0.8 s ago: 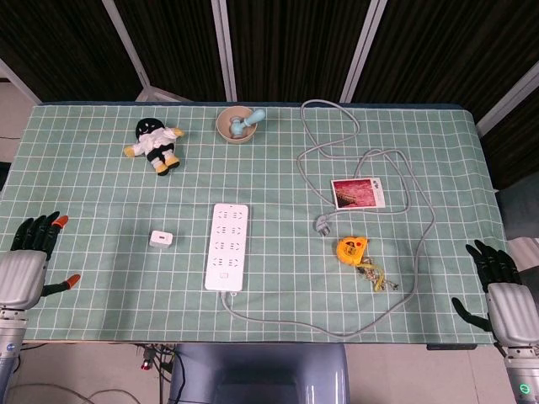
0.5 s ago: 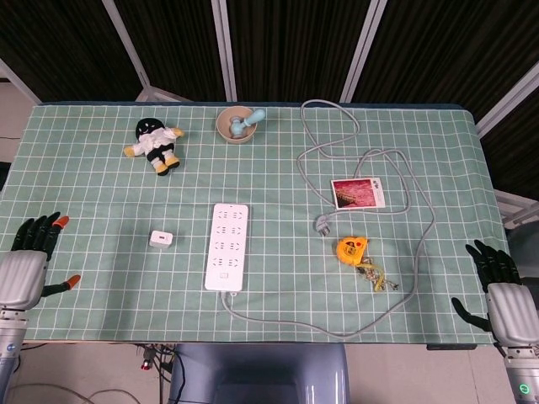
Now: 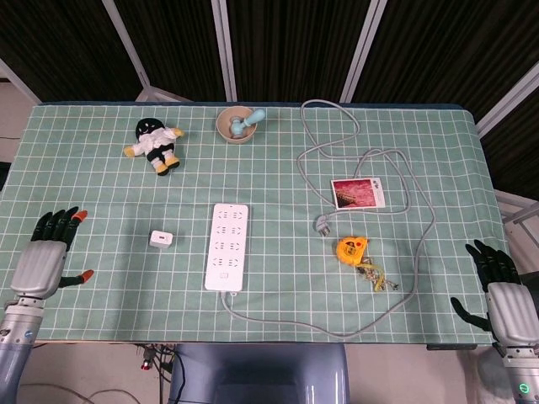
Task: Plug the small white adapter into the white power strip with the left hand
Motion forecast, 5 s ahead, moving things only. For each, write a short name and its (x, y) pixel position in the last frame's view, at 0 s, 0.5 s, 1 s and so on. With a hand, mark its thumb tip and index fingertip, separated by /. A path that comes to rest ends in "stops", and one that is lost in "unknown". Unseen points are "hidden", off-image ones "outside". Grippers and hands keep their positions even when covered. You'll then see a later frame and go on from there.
small white adapter: (161, 240) (161, 240) (161, 240) (161, 240) (174, 231) (204, 228) (216, 225) (223, 225) (226, 227) (225, 228) (222, 228)
left robot hand: (92, 272)/(86, 212) (130, 258)/(136, 215) (148, 256)/(156, 220) (164, 254)/(172, 227) (182, 240)/(184, 221) (213, 236)/(216, 219) (223, 232)/(225, 216) (231, 231)/(232, 216) (234, 233)/(235, 218) (232, 234)/(234, 219) (228, 237)/(230, 220)

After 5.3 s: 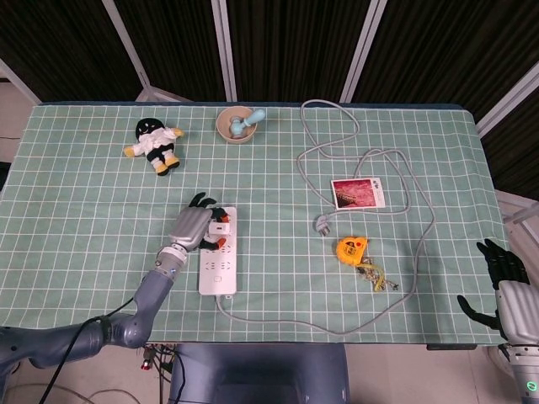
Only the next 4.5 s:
left robot hand: (224, 239)/(227, 221) (224, 233)/(228, 196) (239, 229)/(231, 209) (253, 233)/(231, 233) (249, 232)/(226, 231) (244, 228)/(221, 227) (239, 227)/(217, 225) (239, 228)/(216, 226) (236, 227)/(213, 226) (220, 220)/(209, 216)

